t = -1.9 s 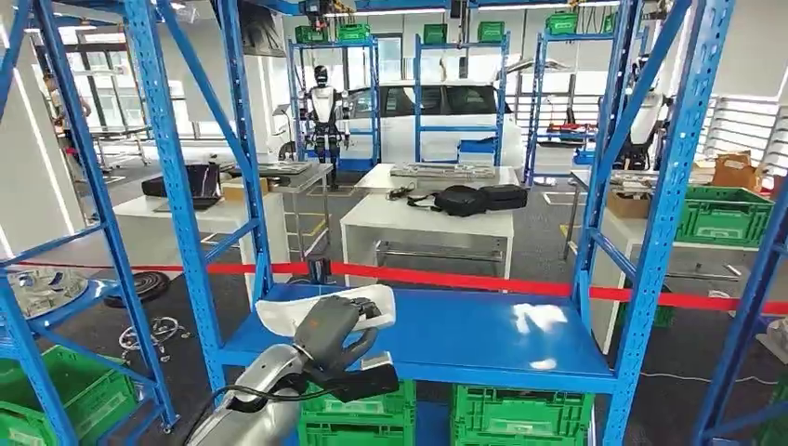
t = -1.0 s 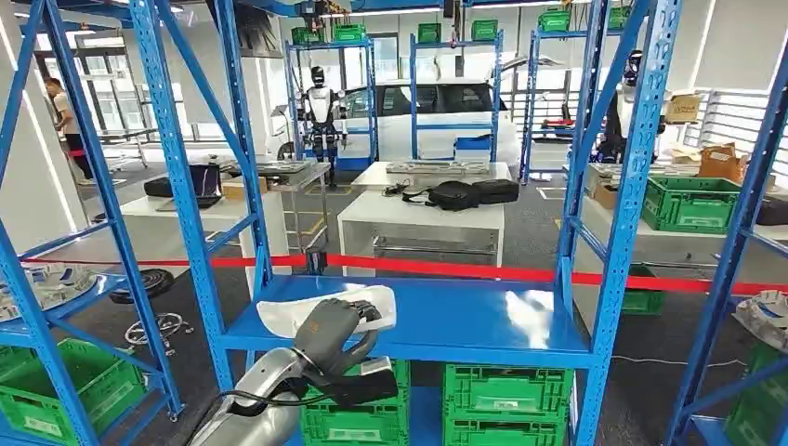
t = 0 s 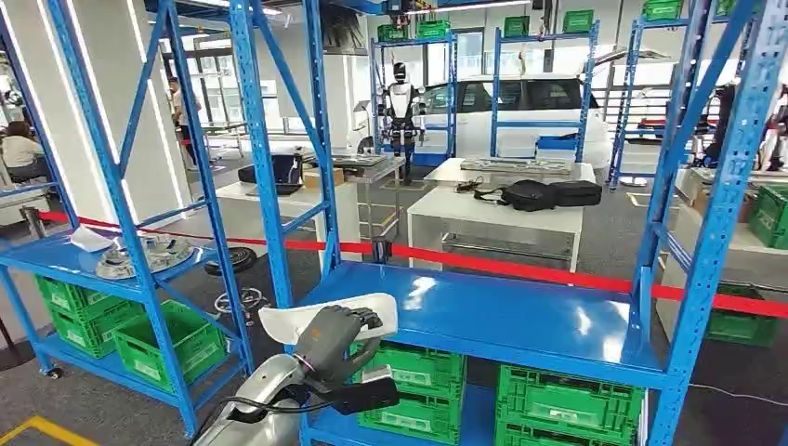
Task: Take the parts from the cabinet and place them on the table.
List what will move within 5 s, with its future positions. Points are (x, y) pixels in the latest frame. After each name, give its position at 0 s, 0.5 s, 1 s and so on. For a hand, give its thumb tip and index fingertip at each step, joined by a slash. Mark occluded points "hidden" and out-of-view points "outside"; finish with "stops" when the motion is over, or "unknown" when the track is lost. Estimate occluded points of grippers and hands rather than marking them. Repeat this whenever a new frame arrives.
white curved plastic part: (329, 319) (330, 320) (328, 319) (328, 321) (333, 324) (346, 327) (357, 329) (371, 332) (362, 333) (353, 334) (346, 335)
five-fingered robot hand: (377, 339)/(380, 323) (378, 341)/(382, 324) (375, 340)/(379, 323) (376, 342)/(379, 325) (380, 345)/(384, 327) (394, 348)/(397, 331) (405, 351)/(409, 333) (419, 354)/(424, 337) (410, 356)/(414, 338) (400, 357)/(404, 339) (393, 358)/(397, 339)

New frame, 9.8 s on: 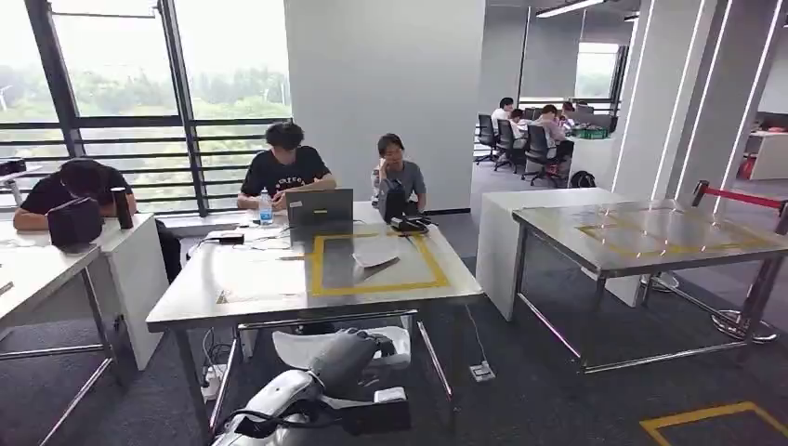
white curved plastic part: (341, 350) (334, 343) (327, 339) (321, 338) (314, 338) (307, 342) (293, 347) (269, 357) (248, 365) (243, 368) (229, 375)
five-fingered robot hand: (388, 367)/(393, 350) (382, 359)/(387, 341) (376, 354)/(381, 337) (371, 354)/(377, 337) (366, 355)/(373, 338) (360, 358)/(367, 342) (347, 363)/(355, 344) (326, 371)/(334, 352) (307, 379)/(315, 360) (305, 383)/(313, 364) (295, 386)/(303, 368)

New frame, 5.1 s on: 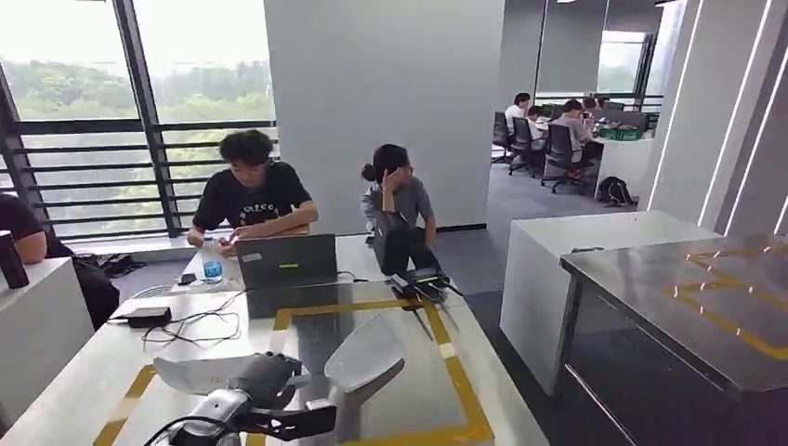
white curved plastic part: (227, 376) (203, 384) (171, 400) (179, 415) (187, 430) (188, 432) (188, 439) (191, 436) (195, 434) (196, 435) (204, 421)
five-fingered robot hand: (293, 387)/(300, 368) (270, 394)/(277, 375) (244, 403)/(252, 383) (250, 401)/(259, 369) (256, 399)/(265, 355) (265, 412)/(275, 350) (292, 399)/(278, 345) (292, 392)/(277, 338) (302, 391)/(283, 336) (304, 389)/(288, 335) (302, 386)/(287, 329)

